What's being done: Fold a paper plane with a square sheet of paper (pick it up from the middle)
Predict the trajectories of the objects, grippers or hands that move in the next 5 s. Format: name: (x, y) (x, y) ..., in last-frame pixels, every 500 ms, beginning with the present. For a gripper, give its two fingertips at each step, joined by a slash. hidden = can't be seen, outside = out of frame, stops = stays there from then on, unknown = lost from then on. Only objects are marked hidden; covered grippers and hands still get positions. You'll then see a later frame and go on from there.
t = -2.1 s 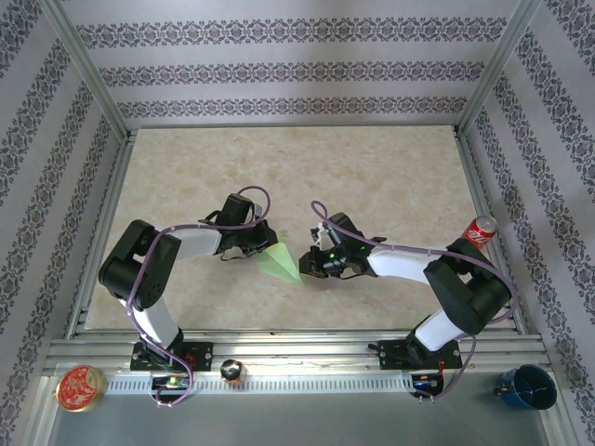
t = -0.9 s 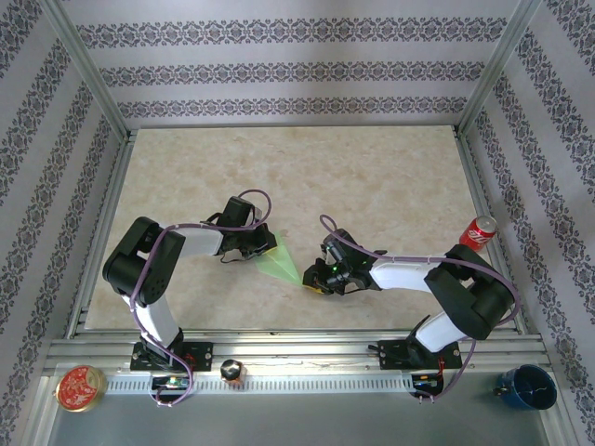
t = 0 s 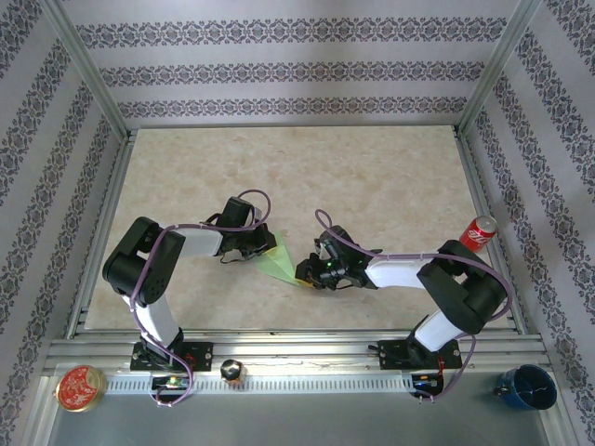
green folded paper: (278, 260) (277, 260) (281, 252) (311, 206) (302, 224) (293, 242) (284, 260) (288, 256) stops
robot's left gripper: (275, 246)/(275, 245) (275, 246)/(275, 245) (273, 229)/(279, 225) (249, 210)/(258, 206) (222, 217)/(234, 211) (222, 222)/(234, 215) (246, 229)/(249, 228) (257, 228)/(259, 227) (270, 233)/(271, 232) (275, 234)/(276, 233) (277, 227)/(277, 227)
robot's right gripper: (295, 277)/(299, 279) (291, 273)/(294, 275) (297, 265)/(297, 265) (326, 231)/(326, 231) (326, 247)/(327, 247) (285, 278)/(292, 272) (288, 273)/(290, 273) (286, 272)/(287, 272) (287, 264)/(288, 264) stops

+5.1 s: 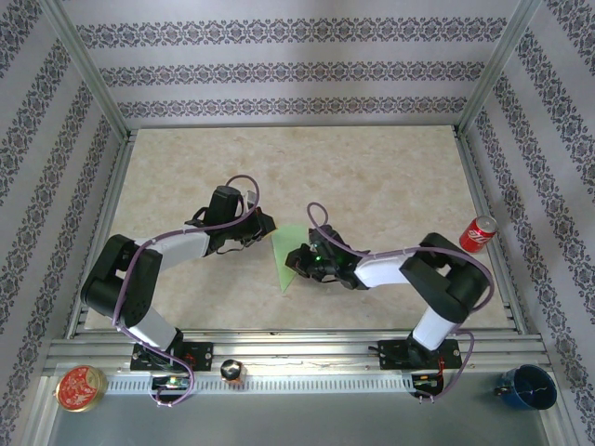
robot's left gripper: (277, 227)/(277, 227) (283, 234)/(284, 234) (282, 243)/(282, 243) (280, 246)/(280, 246) (280, 246)/(281, 246) (280, 246)/(281, 246) (280, 246)/(281, 246) (280, 247)/(281, 246) (280, 236)/(282, 235) (284, 242)/(285, 242) (284, 246)/(285, 246)
robot's right gripper: (286, 262)/(287, 263) (305, 254)/(308, 256) (309, 255)/(313, 259) (304, 253)/(311, 259) (300, 249)/(306, 254) (294, 242)/(299, 246) (292, 238)/(295, 241) (294, 242)/(295, 243) (302, 235)/(302, 236) stops

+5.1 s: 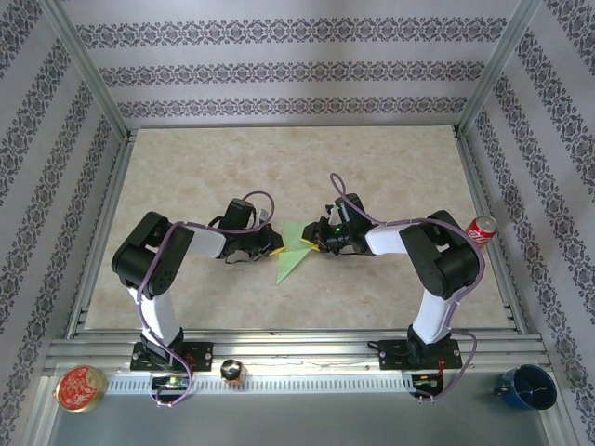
robot's left gripper: (284, 246)/(285, 246) (284, 246)/(285, 246) (283, 245)/(286, 244) (292, 246)/(301, 248) (290, 255)/(301, 264) (287, 252)/(297, 262) (287, 253)/(293, 259) (288, 254)/(292, 258) (287, 254)/(291, 258) (289, 256)/(289, 256) (295, 260)/(295, 260)
robot's right gripper: (301, 237)/(305, 241) (303, 236)/(306, 238) (305, 237)/(305, 237) (308, 233)/(309, 233) (307, 229)/(308, 229) (307, 229)/(307, 229) (307, 229)/(307, 229) (307, 229)/(307, 229) (307, 229)/(307, 229) (307, 228)/(310, 232) (327, 217)/(336, 225)

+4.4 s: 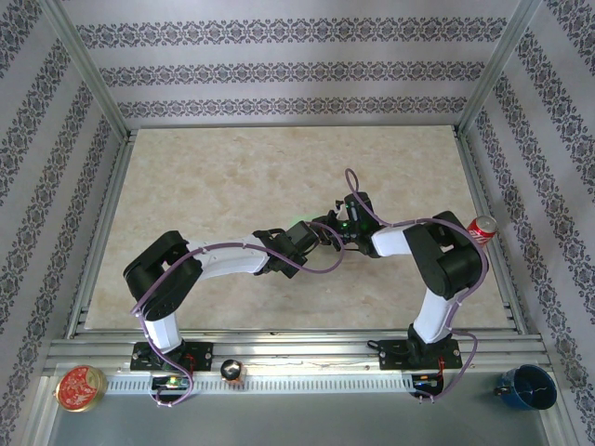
green folded paper: (298, 243) (302, 244) (307, 241) (315, 242) (318, 244) (321, 246) (323, 246) (324, 245) (322, 245) stops
robot's left gripper: (289, 256)/(289, 256) (292, 259)/(292, 259) (300, 260)/(300, 260) (310, 260)/(310, 260) (314, 264)/(314, 264) stops
robot's right gripper: (307, 229)/(308, 231) (322, 218)/(329, 227) (344, 215)/(355, 224) (352, 210)/(374, 223) (346, 226)/(355, 233) (328, 243)/(331, 245) (324, 239)/(326, 240) (324, 238)/(325, 239) (323, 240)/(324, 241) (321, 238)/(322, 238) (319, 236)/(320, 237)

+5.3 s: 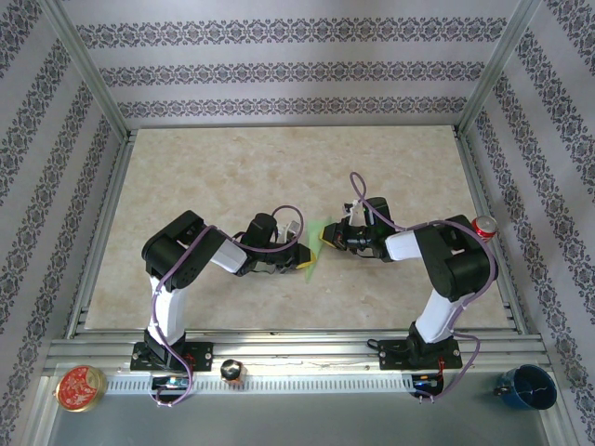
robot's left gripper: (314, 259)/(314, 259) (313, 258)/(313, 258) (313, 258)/(313, 258) (312, 258)/(312, 258) (309, 261)/(310, 261) (309, 265)/(310, 264) (308, 268)/(309, 267) (309, 273)/(309, 273) stops

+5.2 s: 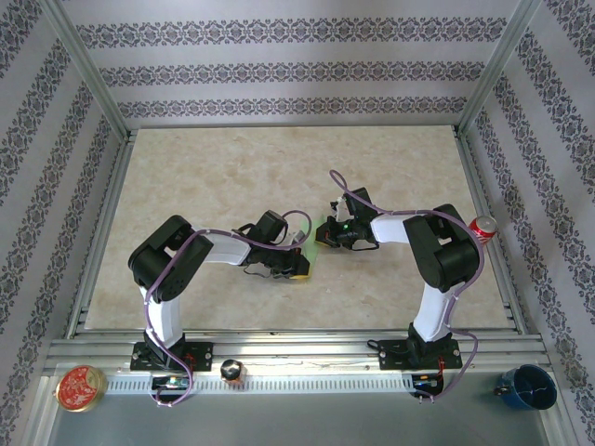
green folded paper: (312, 242) (312, 242) (312, 243) (312, 243) (312, 243) (312, 243) (312, 243) (312, 244) (308, 255) stops
robot's left gripper: (309, 276)/(310, 275) (306, 272)/(310, 271) (319, 253)/(320, 253) (315, 265)/(316, 265) (311, 274)/(311, 274) (305, 288)/(305, 288) (315, 252)/(316, 252) (313, 254)/(313, 254) (307, 266)/(307, 266) (304, 271)/(304, 271) (304, 271)/(304, 271)
robot's right gripper: (315, 240)/(315, 240) (314, 240)/(315, 240) (314, 240)/(315, 240) (315, 240)/(315, 240) (314, 240)/(315, 240) (315, 240)/(315, 240) (314, 240)/(315, 240) (314, 240)/(315, 240) (315, 238)/(317, 239) (310, 254)/(311, 254) (319, 238)/(319, 238)

